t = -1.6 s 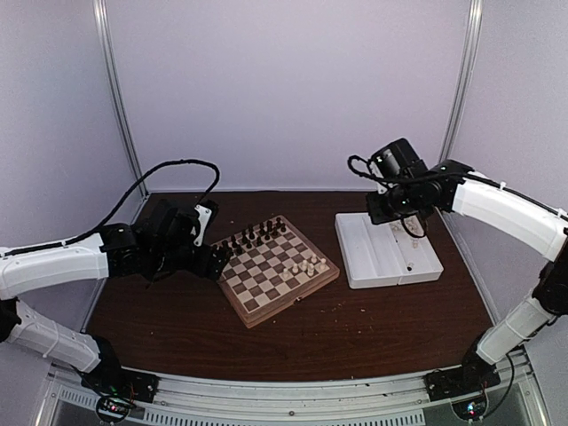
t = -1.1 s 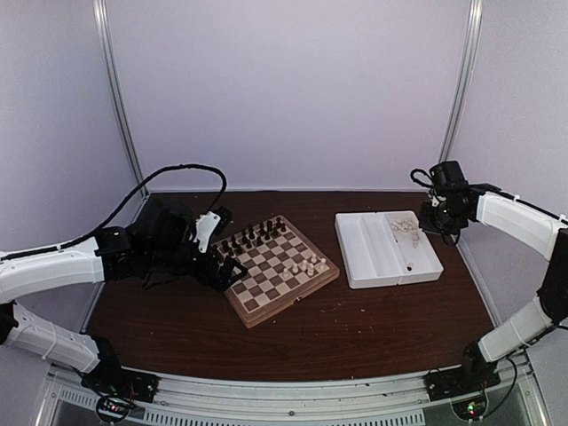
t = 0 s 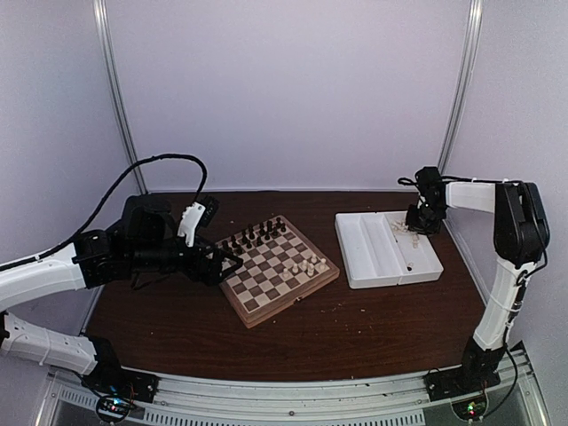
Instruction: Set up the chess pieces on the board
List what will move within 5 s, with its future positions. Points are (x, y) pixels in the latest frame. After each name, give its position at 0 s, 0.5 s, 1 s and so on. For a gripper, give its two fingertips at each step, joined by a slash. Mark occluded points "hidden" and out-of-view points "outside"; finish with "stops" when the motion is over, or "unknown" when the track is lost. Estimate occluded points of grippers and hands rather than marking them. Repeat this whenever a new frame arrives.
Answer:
white pawn: (415, 244) hidden hidden hidden hidden (329, 218) (319, 233) (317, 238) stops
white bishop: (414, 236) hidden hidden hidden hidden (335, 228) (324, 240) stops
robot's left gripper: (216, 247)/(241, 262) (215, 248)/(240, 262) (220, 250)/(244, 264) (236, 252)/(259, 267) (271, 238)/(290, 246) (296, 224)/(312, 226) (305, 226)/(316, 227) (312, 233)/(319, 232) stops
robot's right gripper: (411, 229)/(419, 231) (411, 242)/(419, 244) (413, 242)/(417, 243) (395, 227)/(398, 229) (360, 218)/(361, 217) (335, 236)/(337, 234) (323, 247)/(325, 245) (322, 252)/(324, 249) stops

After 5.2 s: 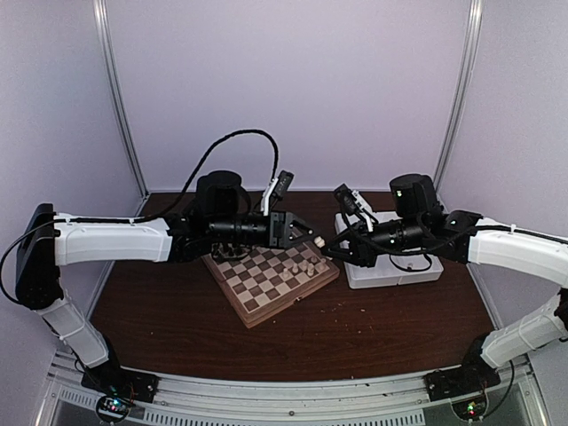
white pawn: (317, 239) (316, 239) (306, 241) hidden hidden hidden hidden hidden (277, 280) stops
white bishop: (322, 244) (322, 244) (331, 244) (348, 239) (360, 235) (362, 233) (363, 233) (358, 236) (335, 249) (327, 255) (323, 253)
robot's left gripper: (314, 233)/(319, 233) (314, 233)/(315, 233) (286, 242)/(288, 243) (274, 270)/(276, 271) (272, 275)/(274, 277) (274, 275)/(276, 277) (276, 273)/(279, 276) (269, 268)/(282, 280) (279, 242)/(295, 254) (308, 247)/(322, 237) (317, 257)/(329, 244)
robot's right gripper: (321, 252)/(323, 249) (321, 253)/(323, 250) (329, 259)/(332, 256) (349, 244)/(353, 242) (359, 240)/(362, 238) (361, 239)/(365, 237) (361, 239)/(365, 237) (361, 239)/(365, 237) (333, 255)/(336, 253) (325, 262)/(327, 259) (322, 260)/(324, 257)

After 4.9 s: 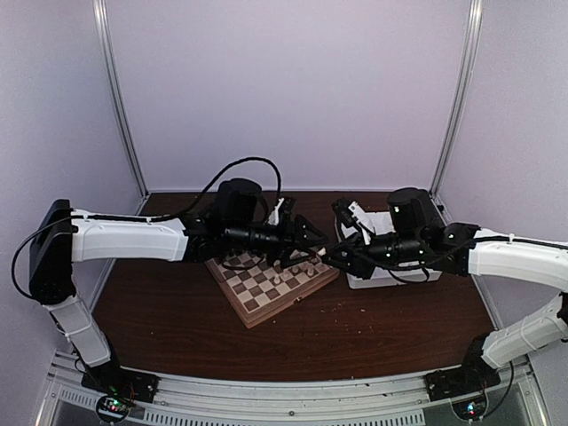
white bishop: (323, 254) (325, 248) (326, 243) (328, 234) (330, 208) (331, 201) (333, 202) (334, 202) (334, 202) (335, 204) (336, 222)
robot's left gripper: (316, 254)/(328, 240) (323, 253)/(328, 246) (325, 249)/(328, 245) (325, 227)/(326, 222) (332, 202)/(333, 197) (332, 199)/(332, 193) (332, 198)/(332, 193) (332, 199)/(332, 193) (332, 199)/(332, 193) (332, 200)/(332, 194) (332, 203)/(332, 192)
robot's right gripper: (322, 260)/(325, 257) (320, 260)/(323, 257) (320, 260)/(331, 249) (343, 221)/(358, 217) (337, 206)/(345, 211) (337, 202)/(339, 207) (341, 206)/(342, 209) stops

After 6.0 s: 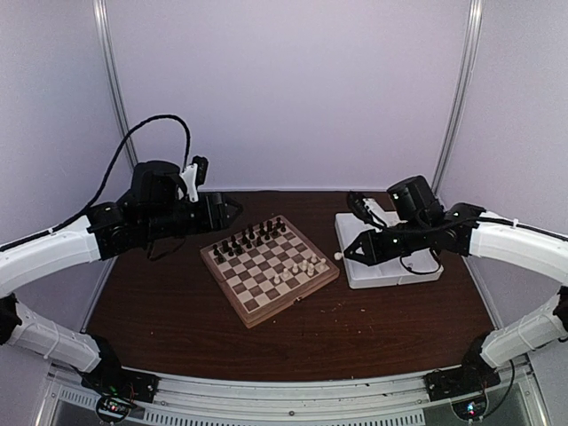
white bishop: (340, 256) (314, 267) hidden hidden hidden hidden hidden (303, 272) stops
robot's left gripper: (221, 212)/(242, 208) (197, 213)/(227, 220) (184, 221)/(218, 231) (182, 221)/(217, 233) (183, 223)/(218, 236) (183, 223)/(218, 237) (182, 223)/(217, 236) (182, 223)/(216, 236) (191, 222)/(224, 237) (198, 218)/(230, 233) (211, 208)/(243, 222)
robot's right gripper: (345, 255)/(348, 254) (316, 265)/(319, 264) (302, 271)/(305, 269) (302, 274)/(305, 272) (303, 276)/(306, 274) (303, 274)/(306, 272) (299, 272)/(306, 267) (319, 242)/(328, 236) (398, 224)/(408, 223) (401, 222)/(411, 222) (396, 226)/(405, 226)

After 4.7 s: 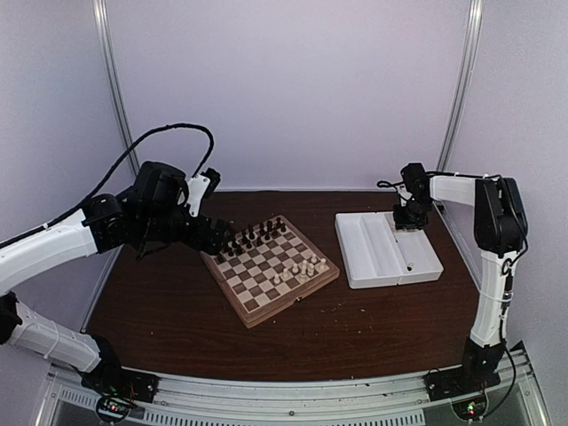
tall white chess piece: hidden hidden hidden hidden (326, 245) (322, 256) (315, 267) (311, 270) (311, 274) (312, 277) (313, 271)
robot's left gripper: (203, 218)/(234, 233) (210, 206)/(241, 220) (210, 207)/(241, 221) (214, 224)/(243, 238) (250, 241)/(266, 269) (283, 256)/(289, 295) (298, 257)/(300, 289) (301, 258)/(302, 284) (302, 267)/(302, 277) (302, 270)/(302, 270) (295, 260)/(299, 279)
robot's right gripper: (398, 227)/(408, 227) (395, 225)/(403, 225) (396, 227)/(401, 227) (390, 213)/(394, 213) (339, 241)/(342, 242) (331, 262)/(333, 262) (321, 274)/(323, 273) (316, 274)/(317, 274) (311, 277)/(313, 276) (306, 269)/(308, 268) (304, 267)/(306, 266)

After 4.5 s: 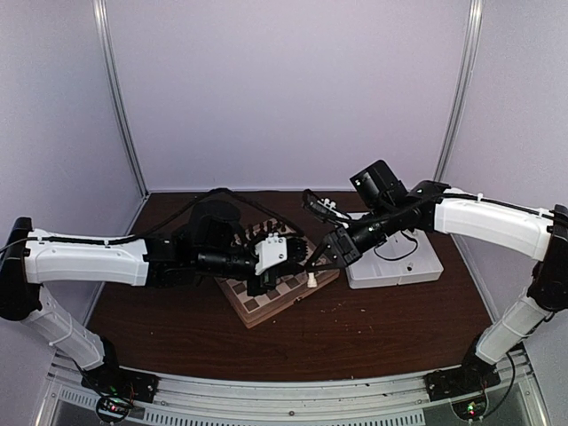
tall white chess piece: (311, 278) (312, 271) (312, 267) (300, 280) hidden hidden hidden hidden (291, 276) stops
robot's left gripper: (302, 270)/(302, 270) (295, 261)/(299, 278) (286, 249)/(301, 272) (236, 228)/(258, 241) (218, 229)/(242, 242) (212, 231)/(236, 245) (211, 230)/(235, 244) (210, 231)/(234, 246) (210, 232)/(235, 247) (208, 234)/(233, 248) (197, 230)/(226, 242)
robot's right gripper: (306, 270)/(308, 269) (303, 267)/(306, 267) (310, 257)/(314, 255) (296, 273)/(300, 270) (285, 277)/(289, 273) (285, 274)/(289, 271) (287, 275)/(292, 272) (285, 276)/(294, 270) (285, 258)/(299, 250) (292, 244)/(307, 238) (291, 265)/(305, 260)

